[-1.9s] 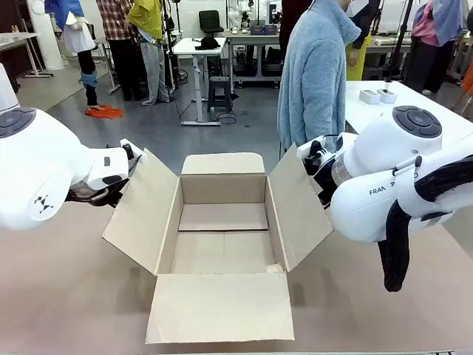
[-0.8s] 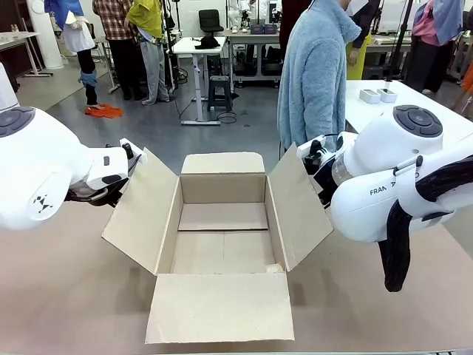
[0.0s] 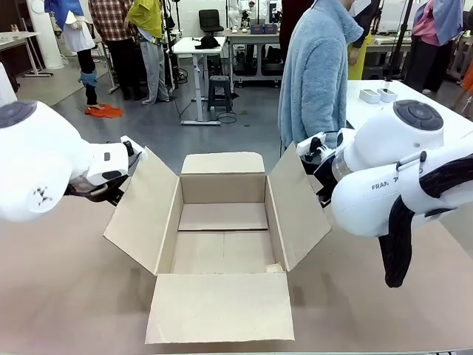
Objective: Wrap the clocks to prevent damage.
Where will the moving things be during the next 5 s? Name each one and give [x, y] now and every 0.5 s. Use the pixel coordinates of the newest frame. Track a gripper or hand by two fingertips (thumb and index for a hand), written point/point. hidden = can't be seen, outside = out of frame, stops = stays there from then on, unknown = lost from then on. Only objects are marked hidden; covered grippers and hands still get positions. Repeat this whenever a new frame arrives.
small white clock: [370, 96] hidden [370, 96] [370, 96] [370, 96] hidden hidden hidden [372, 97] [388, 107] [404, 117]
small white clock: [387, 95] hidden [387, 95] [387, 95] [387, 95] [393, 98] [418, 108] [418, 113] [419, 118] stops
hand on the left: outside outside outside [391, 90]/[398, 92] [391, 91]/[399, 94] [396, 94]/[404, 99] [418, 103]/[427, 109] [401, 103]/[409, 107] [387, 103]/[395, 107] [384, 104]/[392, 109] [381, 106]/[389, 111]
hand on the right: outside outside outside outside outside outside outside outside [370, 91]/[378, 93] [377, 97]/[386, 99] [384, 103]/[393, 104]
robot's left gripper: [142, 216]/[118, 201] [106, 162]/[82, 145] [87, 115]/[58, 97] [89, 120]/[62, 102] [85, 103]/[83, 86] [35, 97]/[50, 84] [10, 100]/[26, 91] [11, 98]/[27, 90] [21, 100]/[29, 96] [26, 102]/[29, 100] [27, 102]/[27, 101]
robot's right gripper: [328, 196]/[304, 213] [346, 142]/[317, 160] [356, 100]/[319, 123] [358, 105]/[322, 128] [356, 76]/[331, 88] [382, 96]/[370, 103] [397, 99]/[386, 105] [396, 99]/[385, 105] [384, 106]/[383, 106] [383, 109]/[382, 110] [383, 110]/[382, 110]

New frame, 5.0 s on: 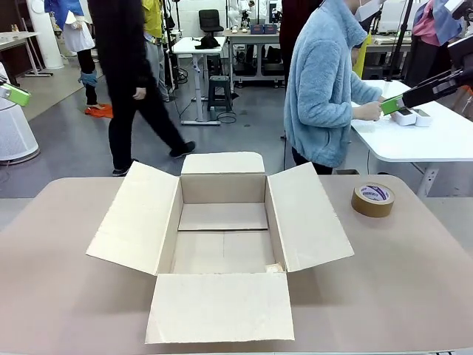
hand on the left: [381, 106]/[389, 111] [384, 106]/[392, 111] outside outside outside outside outside [431, 115]/[441, 118] outside outside outside
hand on the right: [384, 103]/[393, 104] [378, 98]/[387, 96] outside outside outside outside [399, 106]/[407, 102] [380, 90]/[388, 90] outside outside outside
robot's left gripper: [27, 102]/[27, 101] [77, 108]/[77, 108] [129, 169]/[128, 169] [131, 171]/[131, 171] [137, 187]/[137, 186] [131, 210]/[131, 210] [123, 221]/[123, 221] [132, 232]/[132, 232] [136, 236]/[136, 236] stops
robot's right gripper: [383, 110]/[382, 110] [339, 137]/[338, 137] [306, 182]/[306, 182] [308, 183]/[308, 183] [314, 208]/[314, 208] [328, 217]/[328, 217] [329, 228]/[328, 228] [323, 230]/[323, 230] stops

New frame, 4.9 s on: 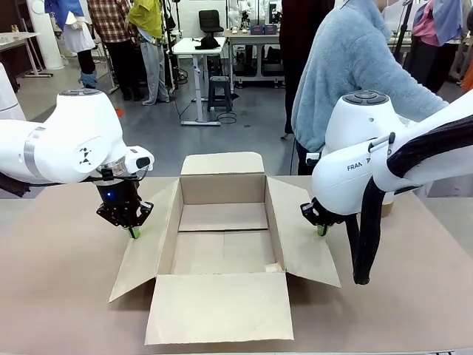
bubble wrap bundle: hidden hidden hidden [415, 102] hidden hidden hidden hidden [399, 118] [401, 113] [392, 112]
hand on the left: outside outside outside [443, 98]/[451, 104] [431, 107]/[439, 112] [419, 116]/[427, 119] [409, 123]/[417, 126] [404, 123]/[411, 128] [406, 119]/[415, 120] [407, 105]/[416, 102] [396, 99]/[404, 98]
hand on the right: outside outside outside [391, 84]/[399, 83] [384, 87]/[393, 87] [377, 90]/[386, 91] [372, 93]/[381, 94] outside outside outside outside

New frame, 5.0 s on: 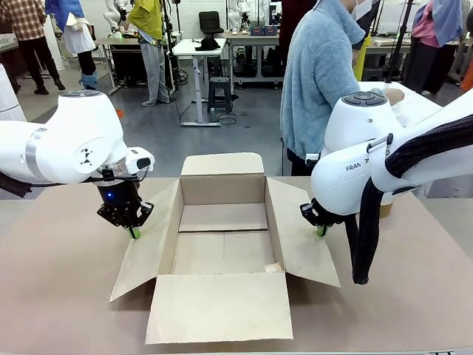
hand on the left: [396, 99]/[404, 98] [386, 103]/[392, 105] [384, 104]/[391, 106] [385, 106]/[393, 108] [386, 109]/[395, 109] [387, 112]/[396, 111] outside outside outside [392, 118]/[401, 119] outside
hand on the right: outside outside outside outside outside [371, 92]/[383, 92] [384, 99]/[397, 102] [391, 105]/[405, 109] outside outside outside

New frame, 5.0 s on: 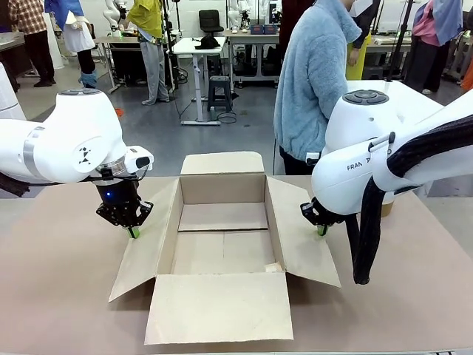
bubble wrap bundle: hidden hidden hidden hidden hidden hidden [273, 138] [245, 172] [217, 206] [220, 215] [222, 223]
hand on the left: outside outside outside outside outside outside [256, 126]/[250, 138] [228, 155]/[219, 170] [200, 184]/[188, 201] [194, 169]/[187, 182] [180, 167]/[177, 177]
hand on the right: outside outside outside outside outside outside [286, 124]/[296, 135] [262, 152]/[273, 166] [238, 180]/[251, 197] [257, 171]/[265, 184] [272, 172]/[278, 179]

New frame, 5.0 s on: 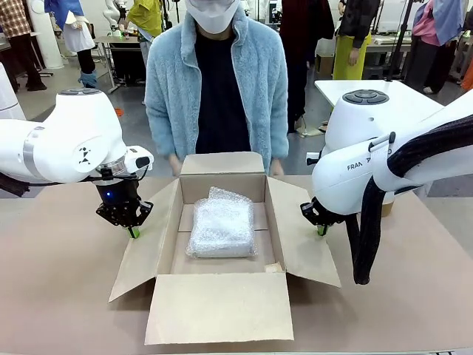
hand on the right: [272, 172]/[278, 179] outside [272, 177]/[276, 183] outside outside outside outside outside [276, 175]/[281, 182] [268, 166]/[269, 175] [260, 156]/[260, 167]
robot's left gripper: [136, 236]/[136, 236] [136, 236]/[136, 236] [133, 206]/[133, 206] [106, 195]/[106, 195] [107, 197]/[107, 197] [89, 188]/[89, 188] [50, 198]/[50, 198] [53, 200]/[53, 200] [27, 208]/[27, 208] [32, 208]/[32, 208] [31, 204]/[31, 204]
robot's right gripper: [321, 232]/[321, 232] [321, 232]/[321, 232] [323, 203]/[323, 203] [358, 183]/[358, 184] [354, 182]/[354, 182] [353, 179]/[353, 180] [389, 201]/[389, 201] [388, 201]/[388, 202] [405, 202]/[405, 203] [404, 204]/[404, 204] [399, 199]/[399, 200]

